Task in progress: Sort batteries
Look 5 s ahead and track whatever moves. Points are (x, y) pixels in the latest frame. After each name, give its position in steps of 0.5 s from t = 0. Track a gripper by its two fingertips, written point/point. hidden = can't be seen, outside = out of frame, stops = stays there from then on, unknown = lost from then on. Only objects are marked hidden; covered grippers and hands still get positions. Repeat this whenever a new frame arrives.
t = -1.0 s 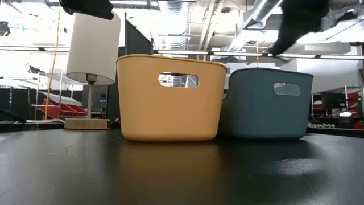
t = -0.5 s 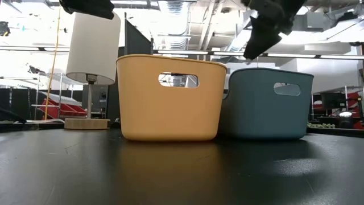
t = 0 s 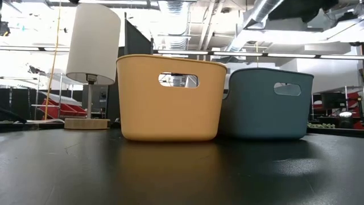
left gripper: outside (119, 34)/(119, 31) (103, 40)/(103, 38) (89, 40)/(88, 38) (89, 42)/(88, 40) (92, 45)/(91, 42) stops
right gripper: (271, 7)/(270, 5) (271, 15)/(271, 13) (281, 30)/(280, 27) (291, 38)/(290, 35) (293, 42)/(293, 39) (295, 44)/(295, 42) stops

